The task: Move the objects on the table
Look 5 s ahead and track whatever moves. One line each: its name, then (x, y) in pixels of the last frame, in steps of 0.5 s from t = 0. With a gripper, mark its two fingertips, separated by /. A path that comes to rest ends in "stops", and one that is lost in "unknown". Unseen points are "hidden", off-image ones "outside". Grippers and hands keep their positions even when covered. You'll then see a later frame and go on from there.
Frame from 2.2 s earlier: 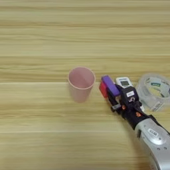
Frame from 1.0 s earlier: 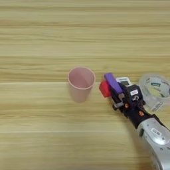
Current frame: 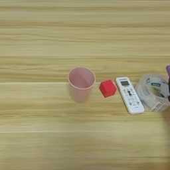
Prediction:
white remote control: (130, 95) (130, 95) (130, 95) (130, 95) (130, 95) (130, 95) (127, 95) (127, 95) stops
clear tape roll: (155, 92) (155, 92) (155, 92) (155, 92) (155, 92) (154, 92) (151, 91) (150, 90) (149, 89) stops
black robot gripper: (169, 77)/(169, 74) outside outside outside outside (168, 106)/(169, 101) (167, 101)/(169, 93) (167, 93)/(169, 85) (167, 84)/(169, 76) (133, 79)/(157, 71) (114, 88)/(142, 78)

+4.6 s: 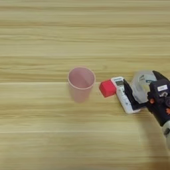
black robot gripper: (124, 79)/(153, 71) (112, 90)/(139, 79) (115, 102)/(144, 90) (118, 111)/(146, 101) (109, 105)/(134, 94) (102, 101)/(126, 89) (99, 99)/(122, 87) (98, 96)/(120, 84) (97, 94)/(119, 82) (97, 92)/(117, 81) (98, 91)/(115, 82)

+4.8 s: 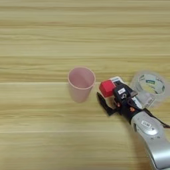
red cube: (108, 88) (108, 87) (109, 85) (125, 79) (143, 74) (151, 76) (152, 78) (152, 80) (153, 81) (155, 83) (155, 83)
black robot gripper: (97, 92)/(115, 82) (100, 90)/(115, 81) (102, 87)/(115, 80) (118, 80)/(131, 75) (135, 75)/(149, 70) (141, 77)/(156, 72) (141, 78)/(156, 73) (141, 78)/(156, 75) (141, 79)/(156, 76) (145, 83)/(159, 78) (145, 83)/(159, 78)

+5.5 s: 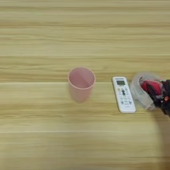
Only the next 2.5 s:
red cube: (151, 88) (146, 89) stops
clear tape roll: (150, 91) (147, 92) (147, 93) stops
black robot gripper: (146, 84)/(162, 81) (142, 83)/(168, 80) (139, 83)/(169, 80) (139, 83)/(169, 80) (139, 78)/(169, 76) (140, 73)/(169, 70)

